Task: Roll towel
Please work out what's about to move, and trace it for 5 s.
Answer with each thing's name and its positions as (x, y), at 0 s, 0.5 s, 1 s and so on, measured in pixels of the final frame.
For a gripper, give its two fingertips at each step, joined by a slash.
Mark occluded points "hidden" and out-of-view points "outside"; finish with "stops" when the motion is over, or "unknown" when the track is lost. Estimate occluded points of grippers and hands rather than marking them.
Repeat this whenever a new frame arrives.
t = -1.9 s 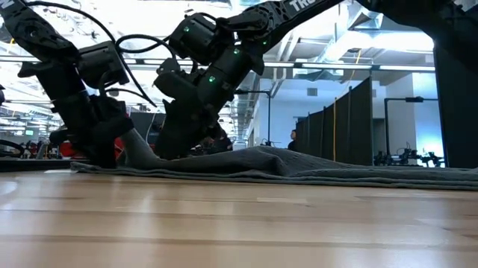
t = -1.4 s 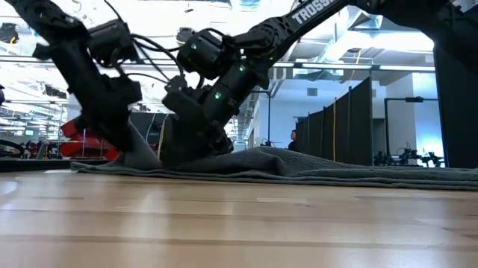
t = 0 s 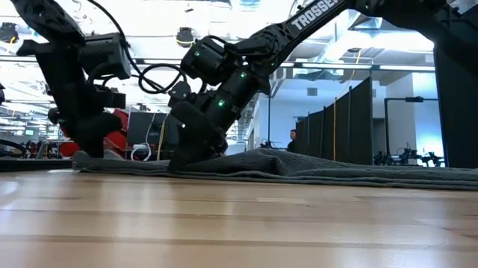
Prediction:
left gripper: (97, 159)/(102, 155) (105, 155)/(110, 152) (121, 144)/(125, 141) (147, 140)/(152, 137) (134, 164)/(140, 161) (133, 164)/(139, 161) (132, 164)/(138, 161) (130, 164)/(137, 161) (129, 165)/(136, 162) (138, 165)/(145, 162) (154, 165)/(161, 162)
right gripper: (171, 171)/(167, 168) (222, 148)/(217, 145) (290, 149)/(285, 147) (329, 176)/(323, 173) (326, 176)/(320, 174) (321, 176)/(315, 173) (320, 175)/(313, 173) (331, 176)/(322, 173) (342, 176)/(332, 173) (366, 175)/(356, 172) (399, 172)/(389, 170)

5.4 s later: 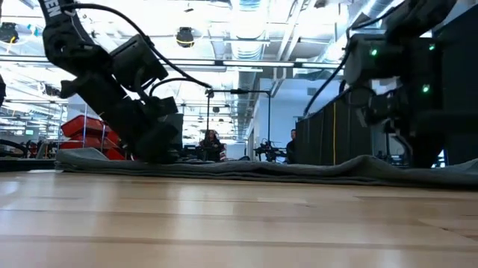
grey towel: (273, 172) (268, 172) (262, 172) (256, 171) (254, 171) (255, 170) (257, 166) (251, 171) stops
left gripper: (167, 165)/(173, 162) (158, 165)/(165, 162) (153, 163)/(160, 160) (154, 160)/(160, 157) (155, 159)/(160, 156) (155, 159)/(160, 156) (155, 159)/(160, 156) (154, 160)/(160, 157) (156, 160)/(162, 157) (168, 156)/(174, 153) (172, 158)/(177, 155)
right gripper: (425, 170)/(415, 168) (425, 166)/(418, 164) (434, 165)/(428, 163) (456, 169)/(448, 167) (463, 172)/(454, 170) (454, 164)/(445, 161) (429, 133)/(422, 131) (459, 168)/(451, 165) (467, 171)/(459, 168) (441, 164)/(434, 162) (432, 164)/(425, 162)

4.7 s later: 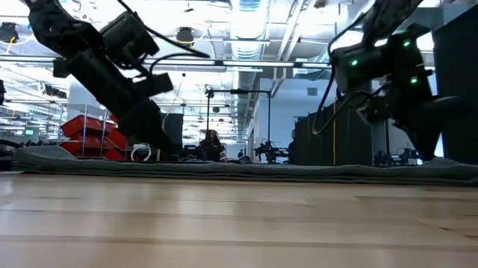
grey towel: (251, 172) (251, 172) (249, 172) (245, 171) (244, 171) (247, 172) (249, 172) (257, 172) (263, 172) stops
left gripper: (173, 155)/(178, 151) (170, 160)/(177, 157) (169, 164)/(176, 161) (170, 163)/(177, 160) (170, 163)/(176, 160) (167, 163)/(173, 160) (165, 164)/(171, 161) (150, 163)/(156, 160) (110, 162)/(117, 159) (98, 161)/(106, 158) (109, 148)/(115, 145)
right gripper: (431, 162)/(424, 160) (432, 165)/(425, 163) (406, 161)/(400, 159) (290, 156)/(285, 153) (224, 155)/(220, 152) (234, 160)/(230, 157) (245, 165)/(241, 162) (255, 167)/(251, 164) (258, 168)/(255, 165) (257, 169)/(253, 166) (255, 162)/(251, 158)

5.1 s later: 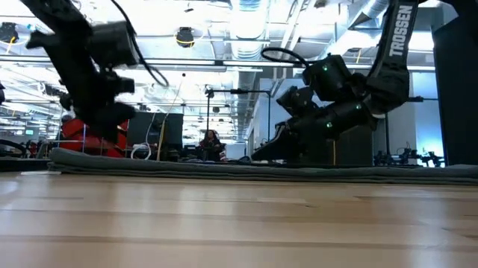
grey towel: (264, 172) (263, 172) (251, 172) (209, 170) (208, 170) stops
left gripper: (112, 144)/(117, 141) (104, 147)/(109, 144) (93, 165)/(101, 162) (90, 164)/(99, 161) (71, 163)/(80, 160) (52, 161)/(62, 159) (54, 159)/(61, 157) (43, 153)/(50, 150) (44, 153)/(51, 150) (38, 151)/(46, 149) (32, 150)/(41, 147)
right gripper: (254, 160)/(250, 156) (265, 168)/(261, 165) (283, 168)/(278, 165) (269, 164)/(264, 161) (254, 159)/(249, 156) (238, 154)/(234, 150) (167, 144)/(163, 140) (105, 156)/(102, 152) (105, 156)/(102, 153) (120, 162)/(116, 158) (134, 167)/(130, 164)

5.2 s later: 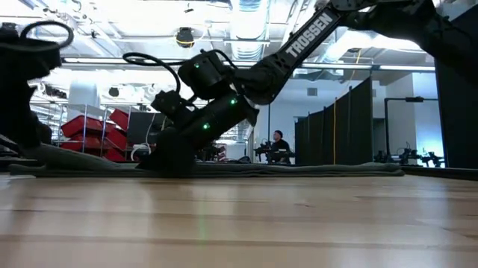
grey towel: (205, 170) (191, 172) (178, 174) stops
left gripper: (30, 149)/(39, 146) (28, 139)/(36, 136) (26, 129)/(33, 126) (12, 157)/(19, 154) (0, 158)/(1, 155) outside outside outside outside (13, 158)/(22, 153) outside
right gripper: (140, 170)/(135, 166) (147, 169)/(142, 166) (154, 169)/(148, 165) (151, 167)/(145, 163) (126, 152)/(120, 148) (46, 101)/(42, 92) (28, 127)/(26, 118) (11, 154)/(10, 145) (0, 170)/(0, 161) (0, 172)/(0, 163) (18, 171)/(17, 163)

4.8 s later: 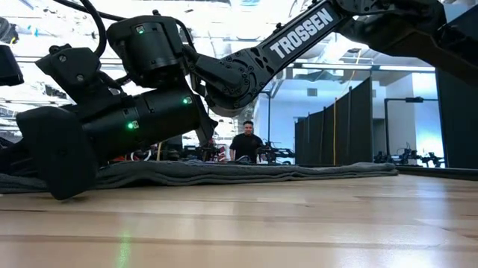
grey towel: (176, 174) (173, 175) (171, 175) (171, 175) (170, 175) (171, 175) (173, 176) (180, 176) (193, 177) (202, 177) (239, 175)
right gripper: (0, 173)/(0, 164) (45, 168)/(42, 163) (91, 167)/(87, 163) (137, 168)/(133, 165) (184, 169)/(178, 166) (231, 170)/(224, 167) (277, 171)/(270, 168) (315, 172)/(308, 169) (338, 171)/(330, 169) (355, 164)/(348, 162) (379, 170)/(370, 167)

